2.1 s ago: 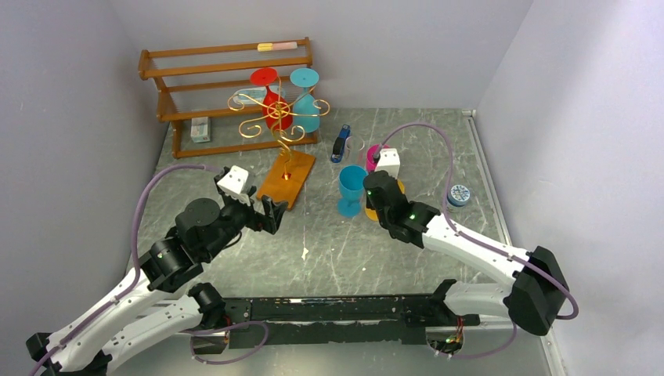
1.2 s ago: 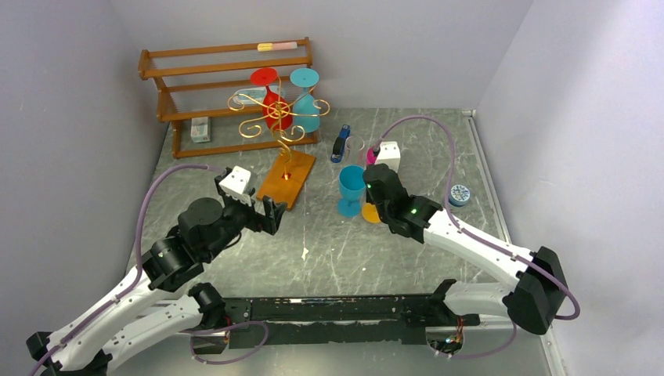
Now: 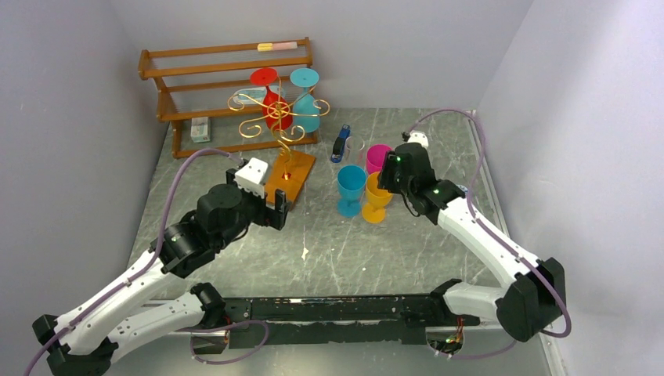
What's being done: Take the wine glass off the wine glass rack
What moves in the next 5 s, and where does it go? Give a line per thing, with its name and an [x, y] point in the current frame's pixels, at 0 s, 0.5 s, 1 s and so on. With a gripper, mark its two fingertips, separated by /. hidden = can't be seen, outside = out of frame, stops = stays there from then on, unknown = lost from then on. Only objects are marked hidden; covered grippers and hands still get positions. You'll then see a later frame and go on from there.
robot's left gripper: [262, 188]/[292, 202] [259, 186]/[289, 201] [254, 184]/[285, 199] [255, 185]/[287, 200] [255, 184]/[286, 199] [255, 176]/[287, 190] [241, 99]/[279, 108] [220, 76]/[244, 72] [240, 79]/[254, 73] [248, 80]/[259, 75] [256, 79]/[261, 75]
robot's right gripper: [380, 176]/[393, 178] [381, 177]/[394, 177] [383, 170]/[397, 170] [388, 180]/[395, 180] [395, 180]/[395, 180] [392, 178]/[402, 178] [396, 149]/[412, 150] [383, 148]/[401, 149] stops

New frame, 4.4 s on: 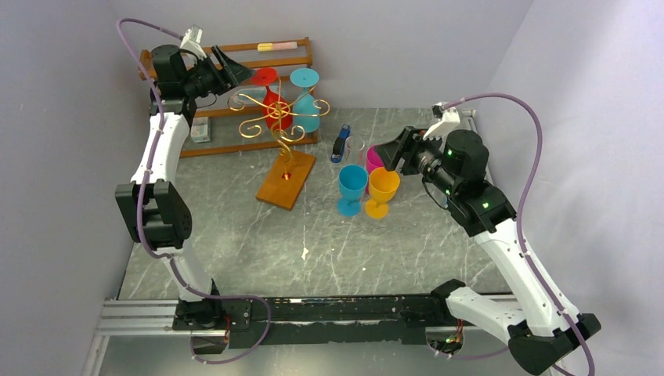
red wine glass: [273, 102] [272, 97] [272, 93] [271, 89] [272, 86] [272, 84] [274, 85] [277, 88] [275, 90] [267, 92] [244, 93]
robot's left gripper: [246, 79]/[258, 73] [255, 80]/[261, 75] [261, 77]/[261, 76] [262, 76]/[262, 76] [259, 73]/[259, 73] [258, 66]/[258, 66] [267, 68]/[267, 67] [269, 71]/[269, 71] [265, 74]/[265, 74] [257, 76]/[257, 76] [238, 77]/[238, 77]

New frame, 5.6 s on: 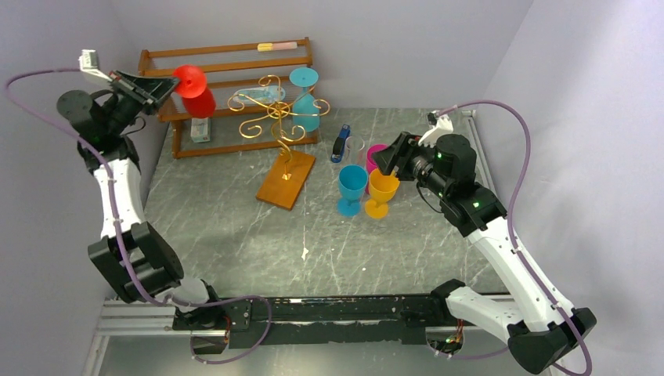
red wine glass: [196, 93] [204, 150] [242, 194] [288, 208] [309, 209] [315, 208] [313, 210] [313, 202] [313, 197] stops
robot's left gripper: [181, 81]/[181, 81] [185, 126]/[185, 126] [240, 182]/[240, 182] [295, 206]/[295, 206] [307, 199]/[307, 199] [308, 201]/[308, 201] [307, 200]/[309, 201] [305, 203]/[309, 206] [306, 207]/[309, 209] [311, 208]/[312, 209] [313, 208]/[313, 208]
robot's right gripper: [373, 154]/[390, 156] [369, 152]/[386, 153] [367, 148]/[384, 148] [345, 163]/[357, 159] [327, 191]/[332, 187] [321, 199]/[322, 198] [320, 201]/[320, 201] [320, 192]/[320, 192] stops

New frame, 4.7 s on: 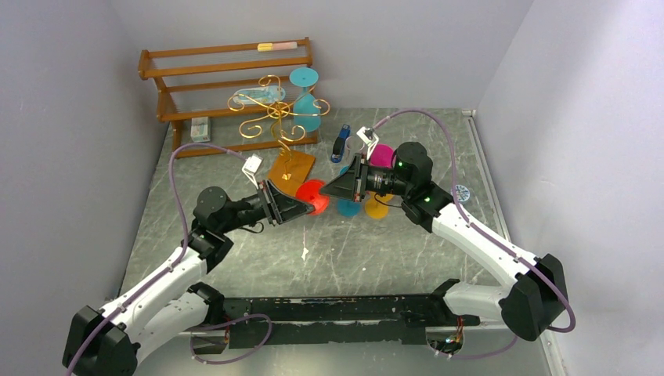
red wine glass: [313, 197] [312, 194] [309, 189] [307, 197] [300, 193] [300, 191] [316, 201] [319, 202] [319, 203] stops
robot's left gripper: [313, 208]/[313, 209] [314, 208]/[314, 208] [310, 204]/[311, 204] [301, 236]/[301, 237] [289, 235]/[289, 235] [289, 231]/[289, 231] [298, 239]/[298, 239] [299, 238]/[298, 238] [299, 239]/[299, 239] [298, 239]/[298, 240] [299, 237]/[297, 246]
robot's right gripper: [320, 190]/[320, 190] [320, 190]/[321, 188] [340, 166]/[352, 163] [353, 155]/[371, 156] [332, 166]/[339, 160] [329, 167]/[335, 163] [314, 166]/[318, 162] [310, 184]/[312, 181] [312, 186]/[312, 186] stops

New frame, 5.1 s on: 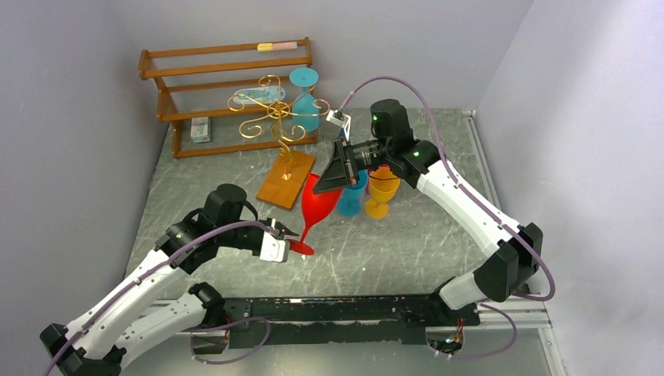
red wine glass: [319, 208] [319, 202] [323, 207] [329, 218] [341, 215] [345, 214] [347, 213] [345, 214] [343, 214] [346, 213] [349, 212]
robot's left gripper: [299, 236]/[297, 247] [302, 215]/[299, 252] [279, 188]/[297, 221] [277, 184]/[300, 207] [268, 183]/[294, 198] stops
robot's right gripper: [312, 191]/[312, 191] [313, 187]/[314, 187] [318, 198]/[318, 197] [326, 230]/[326, 229] [331, 216]/[332, 215] [335, 218]/[336, 217] [334, 215]/[335, 214] [334, 214]/[336, 213] [332, 208]/[333, 208] stops

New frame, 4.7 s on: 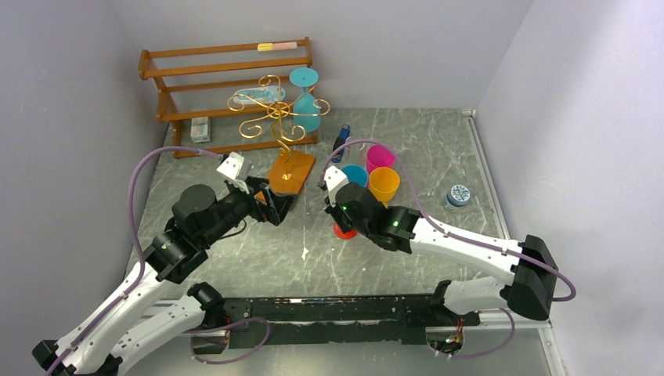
robot's left gripper: [271, 181]/[296, 195] [271, 181]/[297, 195] [268, 178]/[295, 194] [258, 164]/[289, 177] [219, 128]/[255, 131] [261, 74]/[290, 78] [284, 76]/[308, 76] [288, 77]/[309, 76] [293, 79]/[308, 76] [299, 80]/[307, 78] [298, 81]/[305, 79]
robot's right gripper: [334, 211]/[334, 211] [338, 209]/[338, 209] [336, 214]/[341, 209] [329, 198]/[345, 187] [338, 182]/[358, 174] [338, 180]/[358, 173] [342, 177]/[363, 171] stops

